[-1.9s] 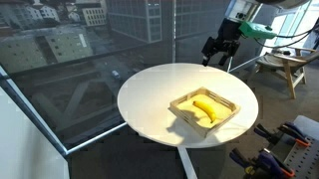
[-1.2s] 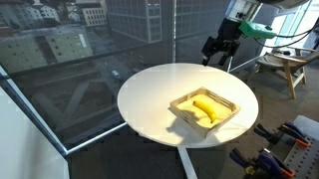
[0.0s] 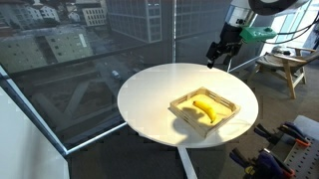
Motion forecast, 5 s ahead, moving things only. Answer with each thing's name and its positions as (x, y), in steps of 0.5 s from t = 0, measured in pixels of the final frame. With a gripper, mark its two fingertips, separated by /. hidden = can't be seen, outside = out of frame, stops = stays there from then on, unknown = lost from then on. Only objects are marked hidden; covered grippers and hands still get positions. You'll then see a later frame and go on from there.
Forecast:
gripper: (225, 65)/(210, 68) (226, 64)/(211, 68) (226, 61)/(211, 64) (224, 61)/(209, 64) (222, 65)/(207, 69) (219, 68)/(205, 72) (217, 71)/(203, 74) (213, 72)/(200, 75) (212, 75)/(200, 79) (212, 79)/(200, 83) (212, 85)/(201, 89)

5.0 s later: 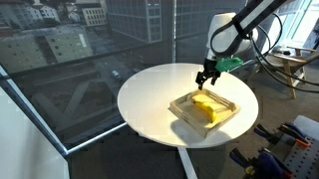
gripper: (212, 85)/(201, 89) (213, 88)/(202, 92) (214, 89)/(202, 93) (214, 89)/(202, 93) (213, 91)/(201, 96) (211, 93)/(200, 97) (211, 95)/(200, 100) (213, 97)/(202, 102) (213, 99)/(202, 103) (213, 101)/(202, 105) (213, 103)/(202, 108)

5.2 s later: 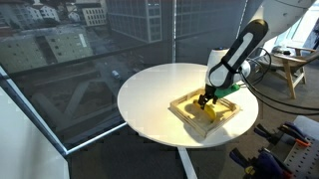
yellow banana: (206, 109) (206, 109) (206, 109) (206, 109) (207, 109) (207, 109) (207, 108) (206, 105) (206, 103) (205, 100) (206, 97)
gripper: (214, 104)/(203, 108) (214, 105)/(203, 110) (214, 106)/(204, 111) (211, 109)/(206, 111) (211, 109)/(206, 111) (211, 109)/(206, 111) (211, 107)/(206, 110) (211, 105)/(206, 108) (210, 102)/(205, 104) (209, 99)/(204, 101) (209, 97)/(205, 99)

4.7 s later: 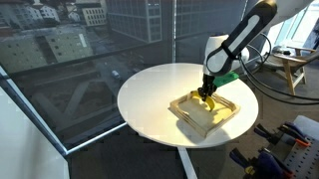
yellow banana: (205, 98) (207, 96) (208, 93) (210, 91) (212, 89) (215, 87) (219, 86) (222, 85) (224, 84) stops
gripper: (209, 99)/(204, 101) (210, 95)/(206, 98) (212, 93)/(208, 95) (214, 91)/(209, 93) (217, 90)/(212, 92) (220, 89)/(214, 90) (224, 88)/(218, 89) (227, 87)/(220, 88) (229, 85)/(222, 86) stops

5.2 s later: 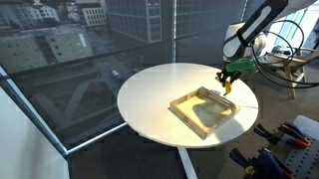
yellow banana: (225, 85) (225, 85) (225, 82) (226, 81) (228, 79) (229, 79) (229, 81) (230, 83) (230, 85) (232, 89) (234, 93)
gripper: (230, 86)/(224, 87) (230, 86)/(224, 87) (229, 85)/(223, 85) (230, 82)/(224, 82) (231, 81)/(225, 80) (232, 81)/(226, 81) (233, 83)/(227, 82) (233, 85)/(227, 84) (234, 86)/(228, 86) (235, 86)/(227, 86) (238, 85)/(224, 85)

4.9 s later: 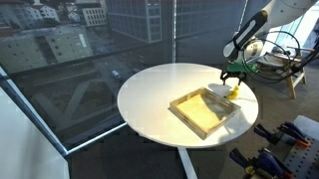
gripper: (238, 85)/(224, 85) (238, 84)/(224, 84) (235, 83)/(222, 83) (233, 81)/(220, 81) (231, 78)/(219, 78) (231, 76)/(218, 76) (231, 75)/(218, 75) (232, 74)/(219, 75) (234, 74)/(221, 74) (236, 72)/(223, 73) (238, 71)/(225, 72)

